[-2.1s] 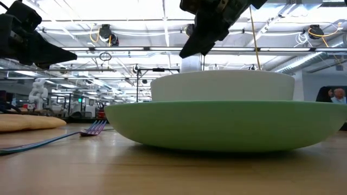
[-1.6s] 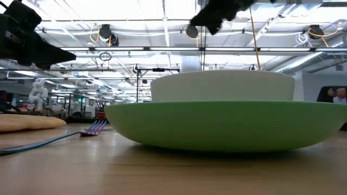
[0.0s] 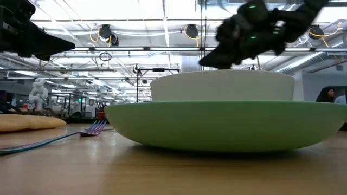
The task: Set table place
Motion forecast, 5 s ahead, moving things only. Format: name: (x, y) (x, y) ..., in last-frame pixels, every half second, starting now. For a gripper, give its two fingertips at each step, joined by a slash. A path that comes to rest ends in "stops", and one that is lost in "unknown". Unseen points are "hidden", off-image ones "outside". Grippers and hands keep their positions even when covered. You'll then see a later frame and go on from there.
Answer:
robot's left gripper: (74, 45)/(74, 45) (74, 48)/(73, 48) (73, 48)/(73, 48) (73, 47)/(73, 47) (73, 47)/(73, 46) (73, 49)/(72, 48) (73, 50)/(72, 50) stops
robot's right gripper: (199, 67)/(199, 67) (167, 76)/(167, 78) (149, 82)/(150, 89) (138, 78)/(139, 85) (128, 93)/(130, 98) (115, 111)/(118, 114) (119, 117)/(122, 118) (122, 127)/(124, 126) (124, 133)/(126, 132) stops

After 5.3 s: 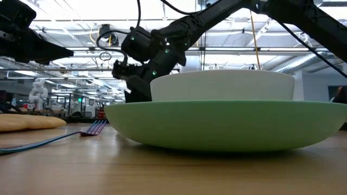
iridescent metal spoon: (120, 127) (115, 94) (126, 35) (134, 19) (139, 10) hidden (241, 8) (257, 27) (269, 43) (276, 46) (263, 36)
robot's right gripper: (119, 128)/(119, 128) (116, 95)/(116, 95) (122, 41)/(122, 41) (132, 22)/(132, 22) (144, 9)/(144, 9) outside (220, 3)/(220, 3) (243, 34)/(243, 34) (256, 47)/(256, 47) (263, 49)/(263, 49) (249, 38)/(249, 38)

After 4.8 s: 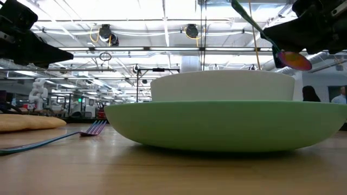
iridescent metal spoon: (274, 41) (244, 33) (210, 44) (199, 63) (192, 72) (187, 83) (186, 92) (179, 94) (176, 97) (178, 98) (181, 99)
white bowl: (223, 102) (223, 102) (223, 102) (223, 102) (223, 102) (224, 102) (231, 101) (232, 100) (224, 100) stops
robot's right gripper: (260, 41)/(260, 41) (223, 33)/(223, 33) (198, 51)/(198, 51) (193, 70)/(193, 70) (189, 73)/(189, 73) (179, 92)/(179, 92) (182, 101)/(182, 101) (171, 108)/(171, 108) (171, 110)/(171, 110) stops

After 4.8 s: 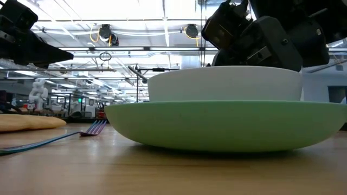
robot's left gripper: (72, 56)/(72, 56) (72, 56)/(72, 55) (72, 56)/(72, 55) (68, 47)/(68, 47) (71, 33)/(71, 33) (72, 33)/(72, 33) (74, 15)/(74, 15) (86, 26)/(86, 26) (98, 24)/(98, 24) (89, 30)/(89, 30) (86, 29)/(86, 29)
robot's right gripper: (172, 112)/(172, 113) (171, 88)/(171, 91) (177, 63)/(176, 64) (218, 39)/(218, 39) (235, 53)/(235, 53) (250, 44)/(250, 44) (254, 46)/(254, 46) (254, 46)/(254, 46) (258, 41)/(258, 41) (266, 40)/(266, 40) (270, 39)/(270, 39)

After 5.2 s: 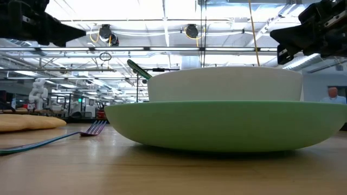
robot's left gripper: (85, 32)/(85, 32) (81, 39)/(81, 39) (83, 36)/(83, 36) (83, 43)/(83, 43) (81, 46)/(81, 46) stops

